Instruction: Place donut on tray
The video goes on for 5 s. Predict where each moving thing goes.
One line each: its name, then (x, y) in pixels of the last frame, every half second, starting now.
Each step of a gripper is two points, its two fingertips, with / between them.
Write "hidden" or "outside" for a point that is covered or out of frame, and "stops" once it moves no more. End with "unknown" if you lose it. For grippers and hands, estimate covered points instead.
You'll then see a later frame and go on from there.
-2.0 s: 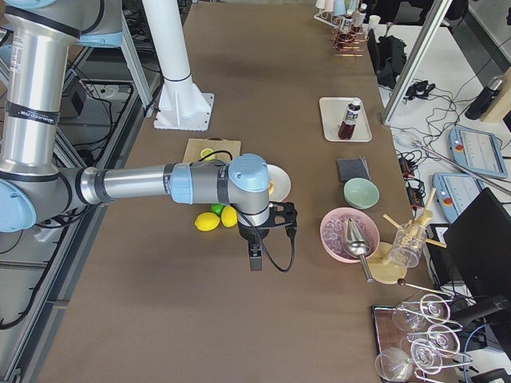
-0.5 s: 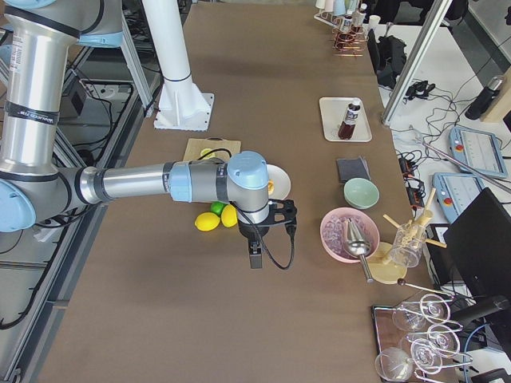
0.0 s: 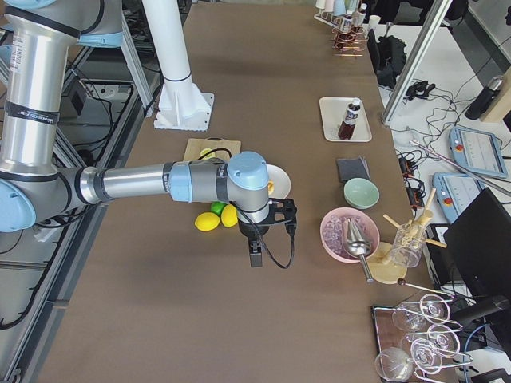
white plate: (267, 185) (267, 185) (267, 185) (267, 185) (267, 185) (267, 185) (267, 185) (275, 170) (285, 147) (292, 101) (293, 75)
yellow donut: (262, 188) hidden hidden hidden hidden (262, 188) (262, 188) hidden hidden hidden (286, 77)
robot's left gripper: outside outside outside outside outside outside outside outside outside outside (293, 5)/(289, 9)
robot's right gripper: (256, 236)/(257, 264) (256, 237)/(257, 264) (262, 219)/(262, 246) (271, 192)/(270, 215) (273, 188)/(271, 205) (273, 196)/(272, 210) (273, 202)/(272, 209) (273, 198)/(273, 199) (284, 164)/(284, 165) (294, 119)/(294, 120) (288, 80)/(288, 81)

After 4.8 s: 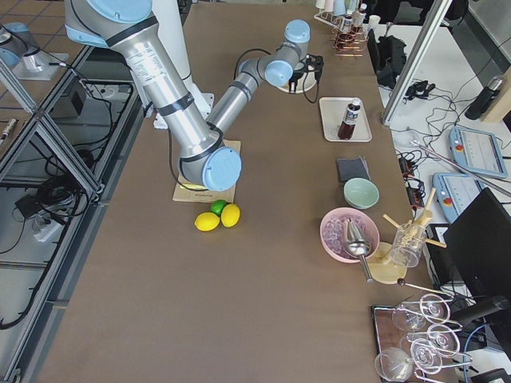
white plate: (295, 77) (291, 72) (287, 67) (284, 64) (284, 63) (284, 62) (284, 62) (284, 64) (292, 68) (315, 77) (338, 83)
yellow donut: (288, 79) (284, 74) (279, 69) (276, 65) (276, 64) (276, 63) (276, 63) (277, 64) (286, 68) (309, 77) (333, 85)
robot's left gripper: outside/(284, 2) (294, 13)/(292, 17) (286, 36)/(286, 38) (281, 49)/(282, 50) (280, 53)/(282, 53) (280, 54)/(281, 55) (280, 54)/(281, 54) (279, 55)/(280, 55) (282, 58)/(282, 58) (304, 66)/(305, 66) (332, 73)/(333, 73)
robot's right gripper: (292, 92)/(292, 93) (284, 78)/(284, 79) (282, 78)/(282, 78) (282, 77)/(282, 78) (282, 77)/(282, 77) (281, 75)/(281, 75) (280, 75)/(280, 75) (280, 72)/(279, 75) (286, 64)/(282, 80) (294, 78)/(290, 95) (301, 109)/(300, 126)

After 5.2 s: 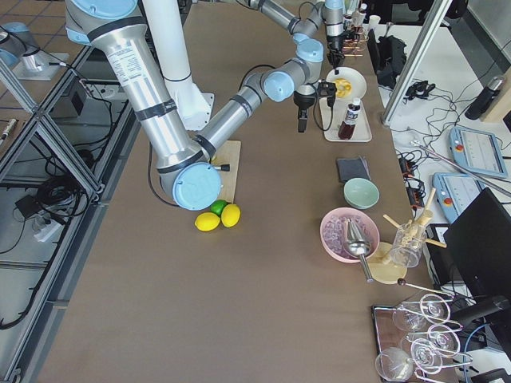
white plate: (346, 85) (350, 99) (350, 105) (348, 108) stops
yellow donut: (341, 87) (345, 101) (345, 108) (344, 110) stops
robot's left gripper: (337, 77)/(338, 77) (338, 92)/(339, 92) (335, 98)/(335, 98) (333, 99)/(334, 99) (330, 95)/(337, 95) (321, 69)/(326, 71) (313, 26)/(315, 30) outside/(301, 1) outside outside outside
robot's right gripper: (302, 119)/(301, 137) (297, 139)/(297, 158) (296, 143)/(296, 162) (295, 143)/(295, 163) (296, 144)/(295, 164) (296, 148)/(297, 168) (300, 163)/(303, 184) (297, 196)/(303, 219) (285, 222)/(292, 248) (281, 227)/(287, 254) (279, 229)/(284, 256)

